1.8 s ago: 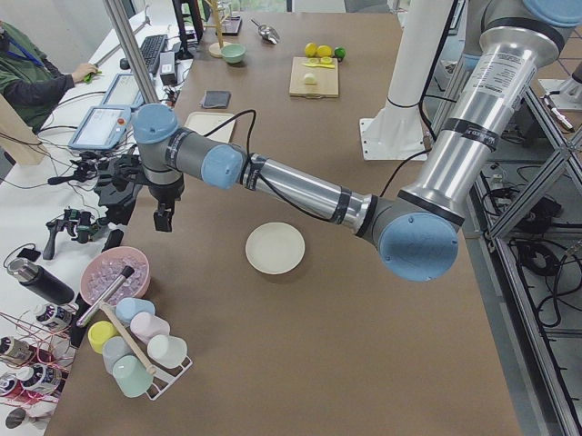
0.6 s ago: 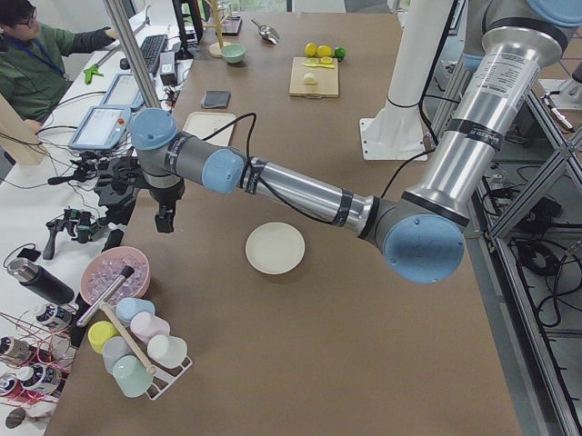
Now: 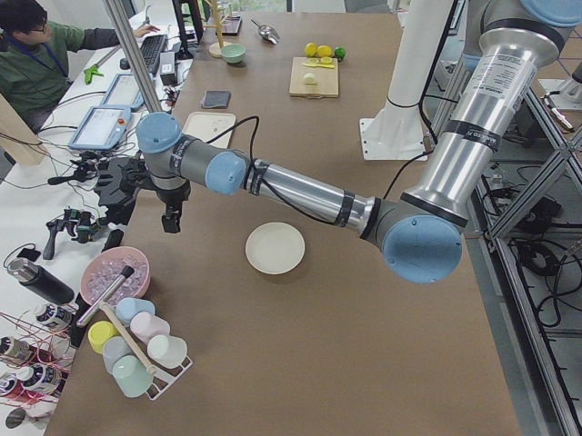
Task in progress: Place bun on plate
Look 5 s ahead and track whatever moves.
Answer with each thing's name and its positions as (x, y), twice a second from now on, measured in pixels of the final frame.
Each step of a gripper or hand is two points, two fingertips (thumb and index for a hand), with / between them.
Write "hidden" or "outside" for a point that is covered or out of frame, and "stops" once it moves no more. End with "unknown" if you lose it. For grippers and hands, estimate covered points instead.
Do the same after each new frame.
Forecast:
hand on the left: outside outside outside outside outside (35, 112)/(33, 118) (40, 109)/(38, 116) (49, 106)/(46, 112) (57, 102)/(54, 108) stops
robot's left gripper: (176, 230)/(184, 202) (179, 229)/(187, 201) (180, 229)/(188, 201) (180, 229)/(188, 201) (180, 229)/(188, 201) (182, 230)/(190, 202) (184, 230)/(192, 202) (206, 245)/(213, 218) (229, 268)/(238, 243) (238, 275)/(248, 251) (248, 271)/(259, 249)
robot's right gripper: outside outside (255, 1)/outside (255, 1)/outside (256, 2)/outside (255, 4)/outside (253, 9)/(252, 1) stops

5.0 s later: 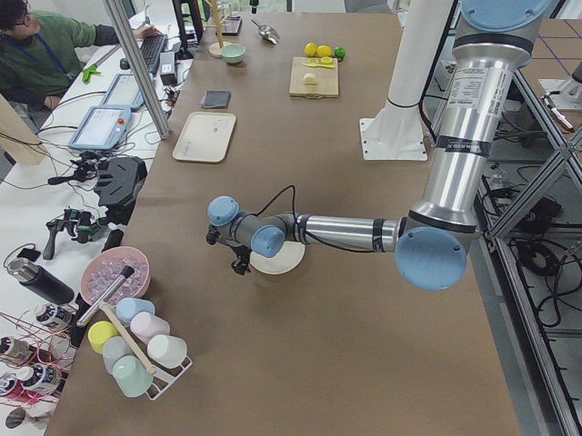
round cream plate: (275, 248) (275, 248) (265, 225) (256, 193) (258, 141) (281, 135) (288, 134) stops
robot's left gripper: (248, 271)/(259, 250) (253, 275)/(262, 260) (253, 260)/(254, 258) (238, 213)/(238, 212) (244, 158)/(244, 157) (263, 146)/(264, 146) (278, 148)/(279, 147) (265, 146)/(273, 133) (226, 149)/(236, 130) (198, 159)/(212, 140) (191, 162)/(205, 143)
robot's right gripper: (253, 13)/(251, 5) (253, 13)/(252, 5) (253, 13)/(251, 5) (253, 13)/(251, 5) (253, 14)/(251, 6) (254, 14)/(252, 6) (254, 15)/(253, 7) (254, 17)/(253, 10) (262, 35)/(260, 28) (282, 52)/(280, 44) (300, 73)/(298, 64)

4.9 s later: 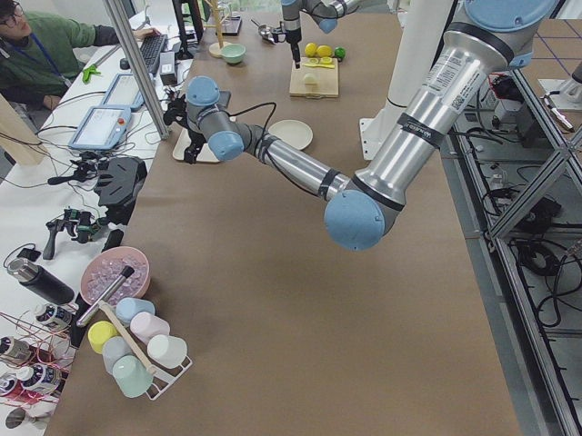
pale yellow bun: (310, 79) (310, 79) (310, 80) (300, 78) (283, 74) (270, 79) (276, 106) (290, 125) (287, 140) stops
robot's left gripper: (193, 162)/(206, 142) (187, 164)/(201, 145) (184, 169)/(198, 151) (182, 172)/(197, 153) (182, 171)/(197, 152) (187, 177)/(201, 158) (189, 180)/(204, 161) (190, 184)/(204, 165) (183, 184)/(197, 164) (166, 190)/(178, 167) (151, 219)/(155, 190)
robot's right gripper: (297, 68)/(294, 59) (306, 79)/(304, 70) (308, 81)/(306, 72) (302, 78)/(302, 76) (279, 70)/(278, 69) (264, 76)/(264, 76) (272, 107)/(272, 106) (287, 124)/(286, 123) (293, 125)/(287, 120) (273, 101)/(266, 96) (245, 57)/(240, 51)

